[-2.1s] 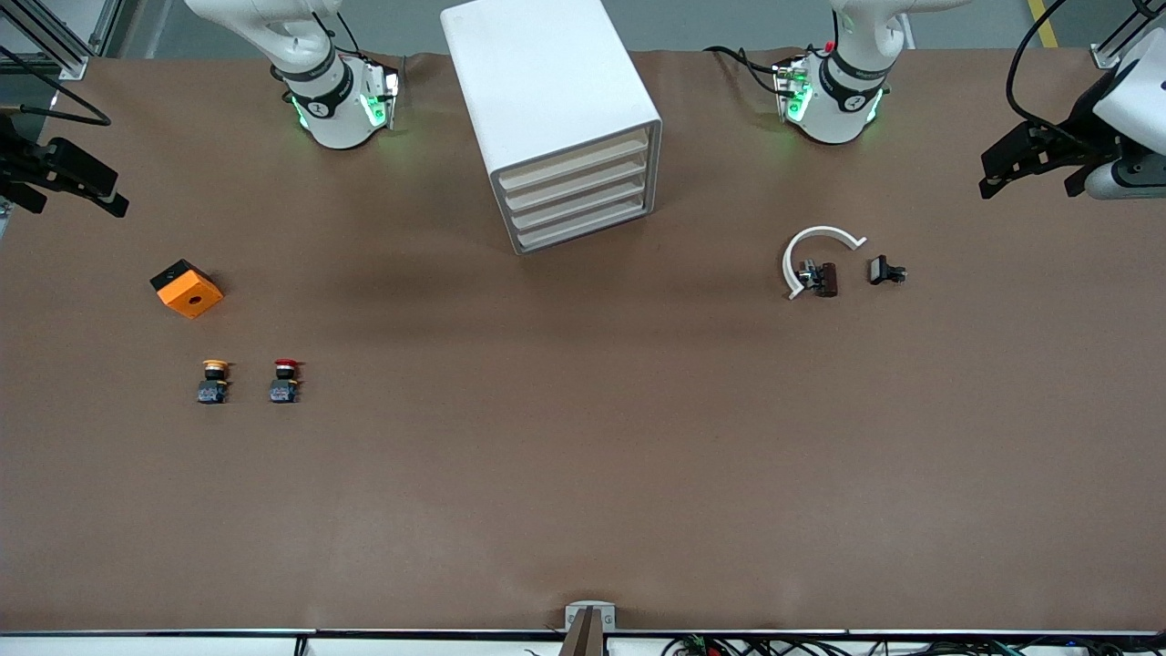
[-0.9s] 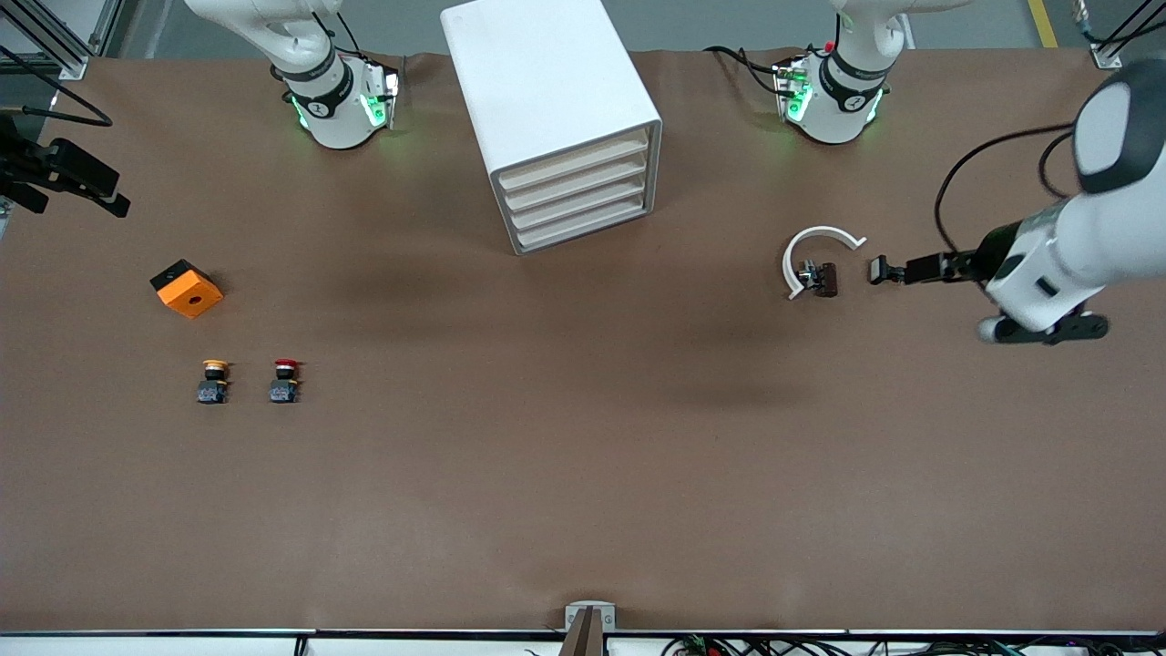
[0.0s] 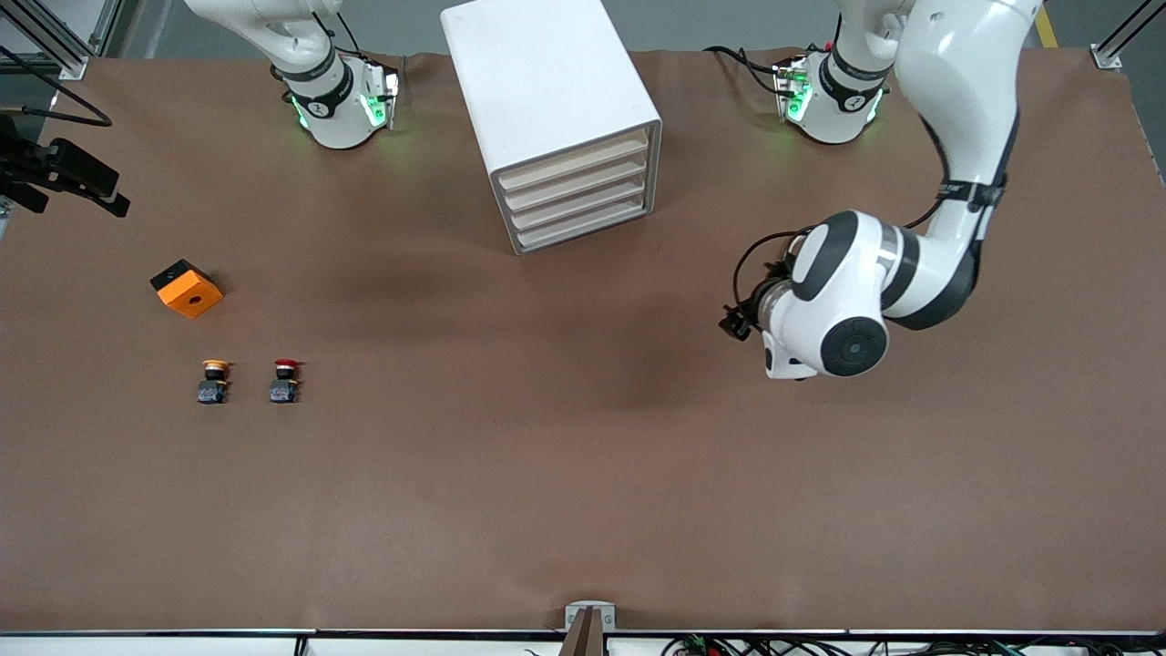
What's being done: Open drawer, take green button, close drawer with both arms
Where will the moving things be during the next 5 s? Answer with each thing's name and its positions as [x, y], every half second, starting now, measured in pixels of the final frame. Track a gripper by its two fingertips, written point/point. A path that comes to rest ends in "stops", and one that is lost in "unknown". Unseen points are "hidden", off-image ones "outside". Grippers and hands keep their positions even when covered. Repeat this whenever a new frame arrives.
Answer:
white drawer: [567, 166] [567, 166] [567, 166] [567, 166] [567, 166] [567, 166] [567, 166] [567, 166] [568, 170] [583, 208] [593, 233]
green push button: hidden hidden hidden hidden hidden hidden hidden hidden hidden [594, 213] [603, 236]
robot's left gripper: [728, 308]/[765, 268] [680, 300]/[690, 253] [637, 278]/[633, 238] [609, 263]/[605, 235] [595, 227]/[592, 205] [593, 221]/[591, 204] [587, 208]/[586, 198] [586, 204]/[586, 199] [591, 214]/[590, 209] [608, 251]/[607, 246] [619, 275]/[618, 269]
robot's right gripper: [48, 206]/[124, 210] [48, 206]/[124, 210] [51, 210]/[126, 214] [80, 244]/[152, 245] [99, 266]/[169, 266] [106, 275]/[175, 275] [113, 275]/[181, 276] [175, 259]/[239, 276] [282, 232]/[343, 258] [331, 223]/[389, 253] [429, 226]/[480, 259]

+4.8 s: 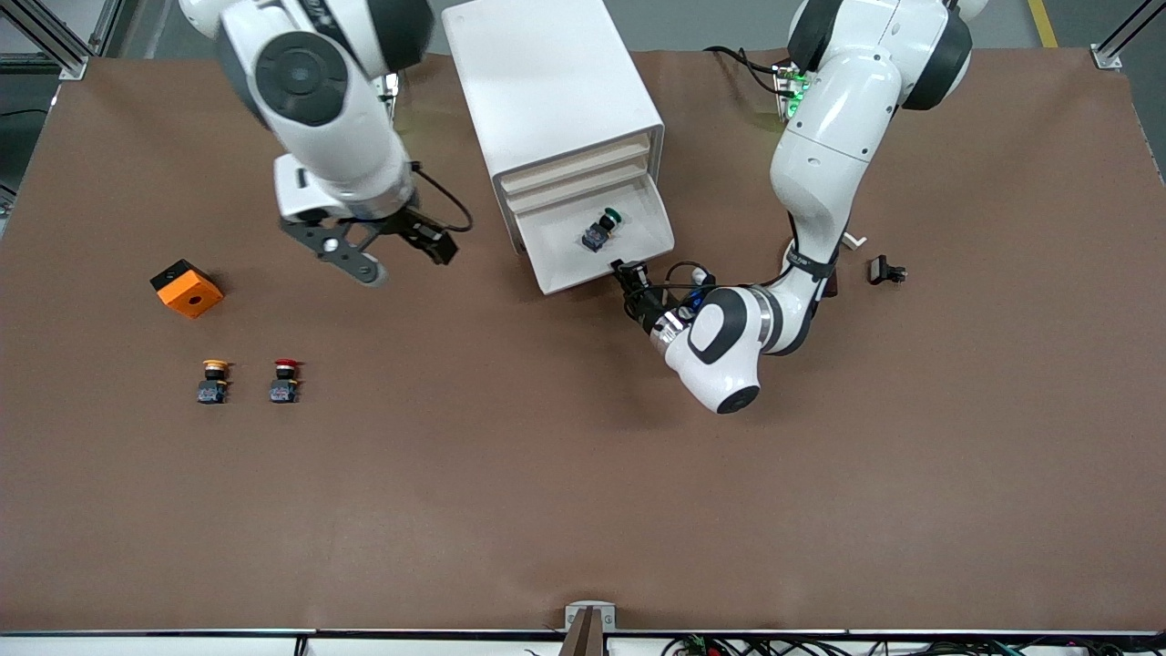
robot's left gripper: [614, 267]/[614, 262] [625, 295]/[623, 280] [652, 347]/[645, 301] [723, 364]/[714, 308] [805, 373]/[816, 312] [906, 333]/[955, 288] [970, 273]/[1031, 247] [957, 247]/[1028, 229] [979, 227]/[1055, 218] [979, 212]/[1057, 208] [965, 225]/[1041, 222]
robot's right gripper: [384, 223]/[438, 256] [482, 237]/[530, 269] [537, 242]/[581, 273] [574, 242]/[613, 271] [576, 246]/[613, 276] [580, 251]/[617, 281] [582, 247]/[619, 277] [585, 244]/[625, 270] [585, 245]/[624, 271] [584, 246]/[624, 273] [594, 256]/[614, 269]

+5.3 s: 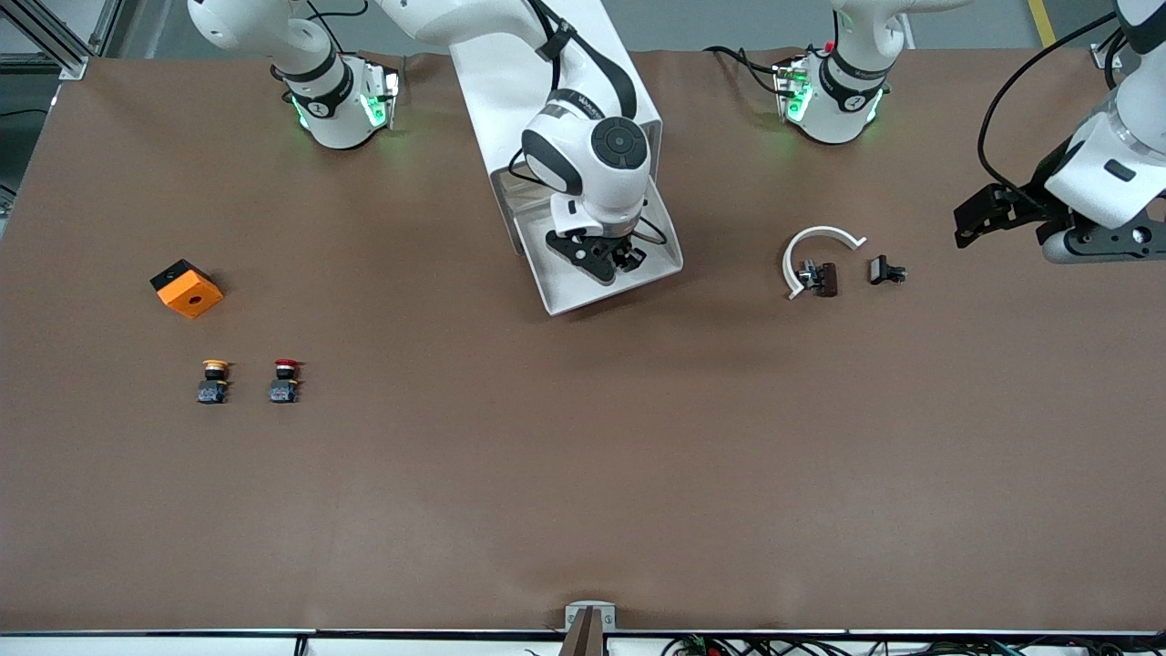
white drawer: [598, 244] [598, 244] [598, 244] [598, 244] [598, 244] [593, 233] [582, 208] [576, 191] [570, 174] stops
green push button: [609, 246] [600, 259] [560, 291] [448, 325] [378, 347] [356, 357] [351, 362] [339, 366] [328, 370] [327, 373] [337, 376]
robot's left gripper: [960, 242]/[1035, 239] [922, 309]/[992, 309] [804, 378]/[861, 386] [707, 371]/[758, 369] [649, 344]/[695, 331] [611, 295]/[655, 278] [587, 252]/[631, 237] [564, 221]/[608, 207] [562, 225]/[605, 210] [612, 320]/[655, 296] [724, 383]/[771, 355]
robot's right gripper: [595, 257]/[613, 268] [595, 266]/[612, 278] [543, 297]/[564, 308] [425, 341]/[450, 348] [358, 364]/[381, 368] [339, 372]/[362, 375] [330, 379]/[352, 381] [321, 387]/[343, 390] stops

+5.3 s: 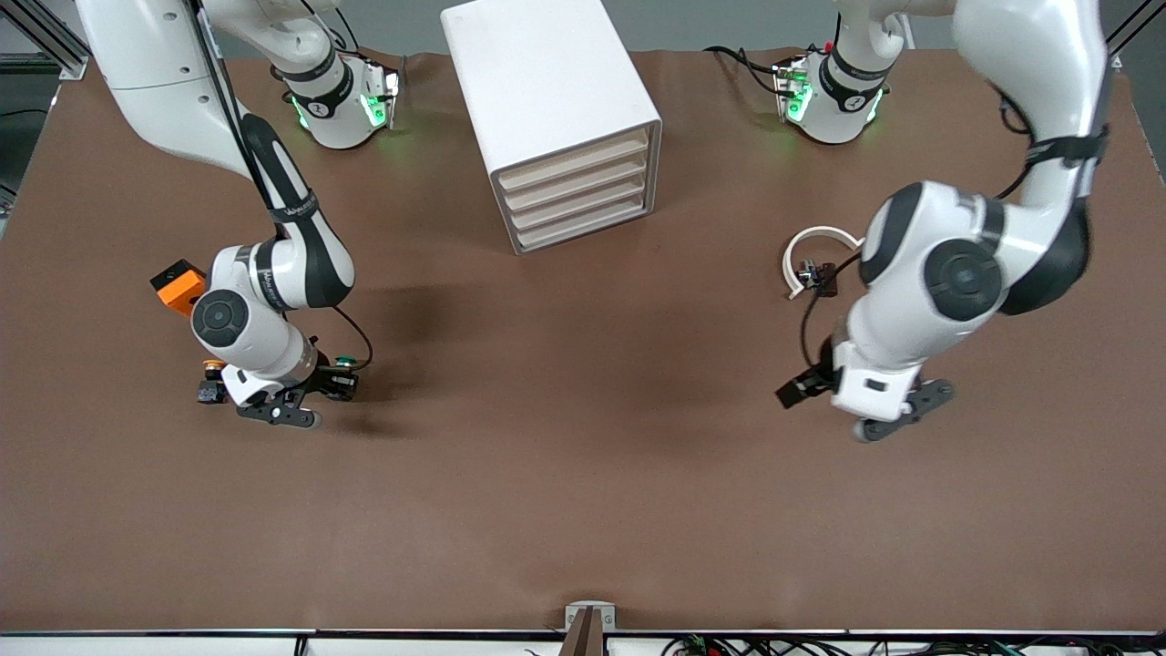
robot's left gripper: [787, 399]/[837, 371] [872, 371]/[931, 345] [949, 315]/[1019, 296] [977, 267]/[1056, 255] [984, 232]/[1066, 226] [982, 201]/[1062, 199] [974, 200]/[1053, 198] [971, 205]/[1050, 204] [967, 204]/[1045, 202] [960, 193]/[1040, 193] [959, 194]/[1039, 194]
robot's right gripper: [326, 391]/[346, 394] [327, 391]/[348, 394] [333, 391]/[353, 394] [336, 391]/[357, 394] [321, 389]/[367, 396] [285, 388]/[335, 392] [207, 345]/[267, 349] [158, 329]/[226, 333] [98, 311]/[170, 319] [73, 262]/[148, 272] [8, 226]/[83, 241]

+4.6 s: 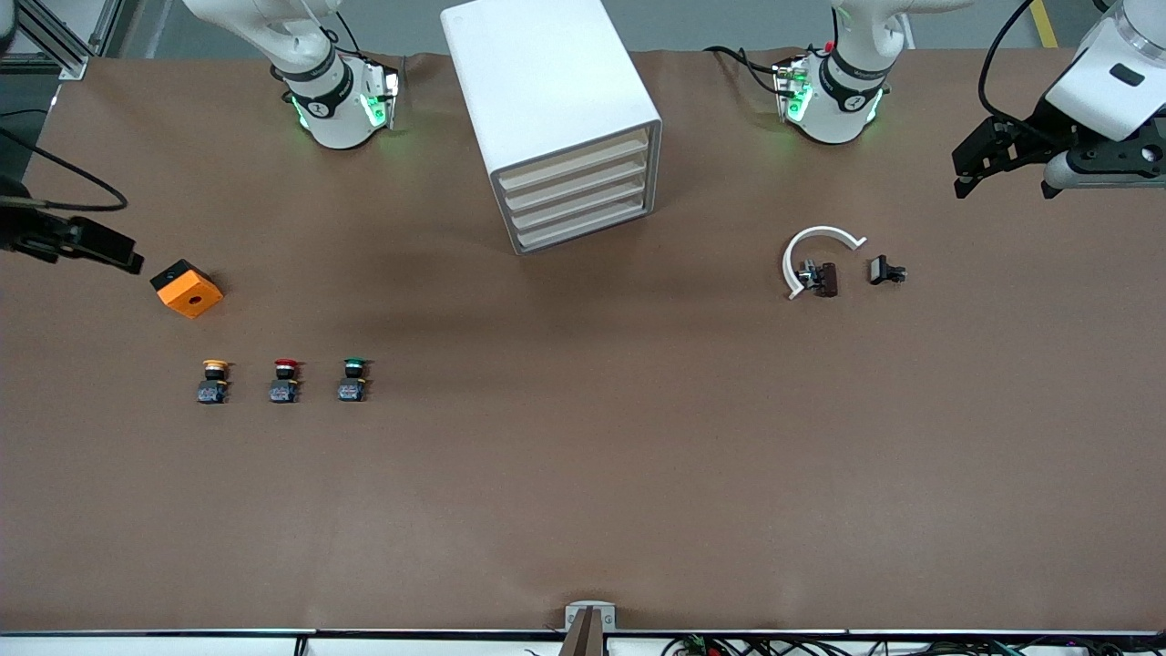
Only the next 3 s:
robot's right gripper: [63, 256]/[139, 266] [8, 226]/[83, 241] [35, 217]/[111, 229] [29, 203]/[103, 217] [47, 191]/[120, 203] stops

